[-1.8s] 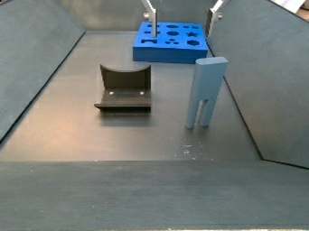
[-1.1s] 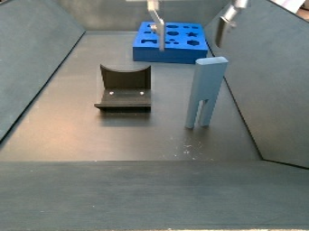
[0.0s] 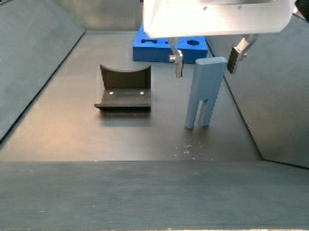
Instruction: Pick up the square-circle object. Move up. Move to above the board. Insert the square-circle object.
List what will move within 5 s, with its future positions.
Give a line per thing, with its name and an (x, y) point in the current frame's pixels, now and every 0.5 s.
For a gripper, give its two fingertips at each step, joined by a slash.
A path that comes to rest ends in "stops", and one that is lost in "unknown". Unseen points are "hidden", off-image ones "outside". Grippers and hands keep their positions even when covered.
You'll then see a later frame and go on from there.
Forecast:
light blue two-pronged peg: (206, 90) (207, 90) (207, 90) (208, 90) (210, 84) (213, 62) (215, 28) (211, 6) (198, 4) (185, 2) hidden
gripper: (182, 75)/(227, 71) (185, 80)/(229, 76) (197, 81)/(217, 79) (200, 81)/(220, 80) (200, 80)/(220, 78) (205, 53)/(228, 52) (205, 11)/(229, 11) outside outside outside outside

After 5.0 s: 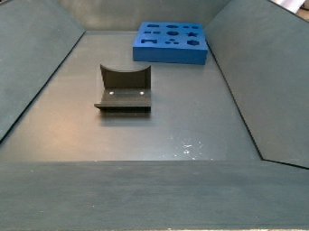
light blue two-pronged peg: hidden hidden (189, 3) (190, 3) (190, 5) (191, 7) (191, 8) stops

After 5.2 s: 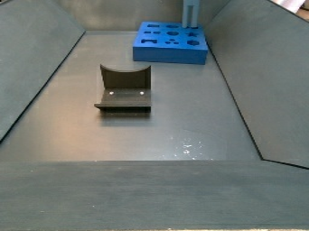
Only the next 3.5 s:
gripper: outside outside outside outside (190, 1)/(200, 1) (189, 3)/(200, 4) stops

